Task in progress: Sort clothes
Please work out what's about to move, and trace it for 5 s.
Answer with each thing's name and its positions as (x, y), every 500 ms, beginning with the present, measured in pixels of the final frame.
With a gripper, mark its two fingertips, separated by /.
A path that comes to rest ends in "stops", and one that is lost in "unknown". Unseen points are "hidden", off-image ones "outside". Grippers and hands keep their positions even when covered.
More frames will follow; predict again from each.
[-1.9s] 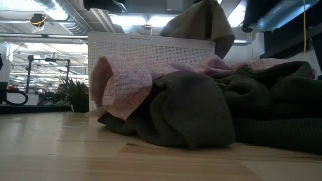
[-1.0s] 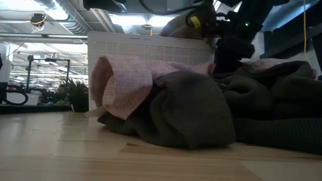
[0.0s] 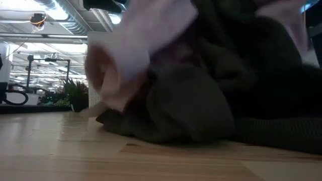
pink shirt: (174, 43) (171, 37) (169, 31) (166, 29) (164, 29) (165, 28) (165, 27) (165, 29) (166, 29) (161, 28) (155, 30)
dark green hoodie: (229, 90) (229, 95) (229, 99) stops
robot's right gripper: outside outside outside outside (209, 20)/(211, 21) (182, 42)/(187, 40) outside (154, 4)/(155, 7) (146, 23)/(151, 19) (166, 5)/(169, 5) (197, 59)/(196, 51)

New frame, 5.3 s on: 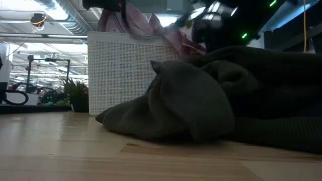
pink shirt: (151, 30) (151, 26) (149, 31) (144, 33) stops
dark green hoodie: (229, 101) (229, 101) (229, 101) (229, 101) (229, 101) (229, 101) (229, 101) (231, 106) (229, 108) (225, 103) (214, 91)
robot's right gripper: (197, 82)/(196, 73) (183, 32)/(184, 23) (161, 42)/(166, 40) (165, 9)/(169, 13) outside outside/(213, 8) (212, 55)/(205, 57) (211, 108)/(210, 96) (200, 129)/(202, 122) (203, 110)/(203, 108) outside

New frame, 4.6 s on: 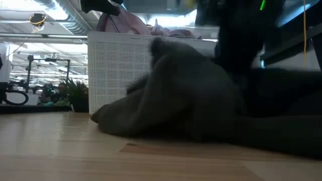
pink shirt: (143, 33) (143, 33) (143, 33) (142, 39) (141, 45) (141, 45) (141, 45) (141, 45) hidden hidden hidden
dark green hoodie: (224, 102) (211, 88) (199, 74) (190, 65) (187, 65) (186, 67) (186, 67) (181, 67) (180, 67) (183, 63) (192, 58)
robot's right gripper: (203, 92)/(203, 91) outside outside outside outside outside (228, 43)/(230, 44) (215, 60)/(210, 69) (192, 74)/(193, 75) outside outside

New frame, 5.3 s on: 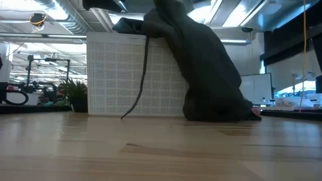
dark green hoodie: (196, 60) (197, 62) (197, 63) (197, 63) (197, 63) (193, 63) (187, 56) (177, 48) (166, 40) (164, 42) (162, 43)
robot's right gripper: outside outside (223, 22)/(224, 22) (238, 75)/(241, 73) (221, 99)/(226, 96) (219, 123)/(222, 121) (201, 105)/(201, 105) (166, 0)/(167, 2) (160, 34)/(162, 35) (156, 55)/(162, 57) outside/(172, 7)

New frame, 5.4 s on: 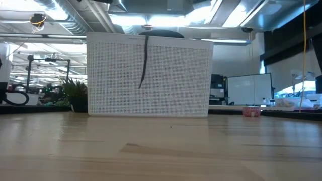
robot's left gripper: (112, 2)/outside (102, 15)/(100, 8) (93, 34)/(86, 26) (82, 39)/(72, 29) (80, 41)/(71, 32) (85, 42)/(77, 32) (88, 45)/(83, 38) stops
robot's right gripper: outside (228, 6)/(223, 18) (250, 31)/(234, 43) (252, 40)/(238, 51) (259, 36)/(243, 49) (256, 39)/(242, 52) (259, 34)/(246, 47) stops

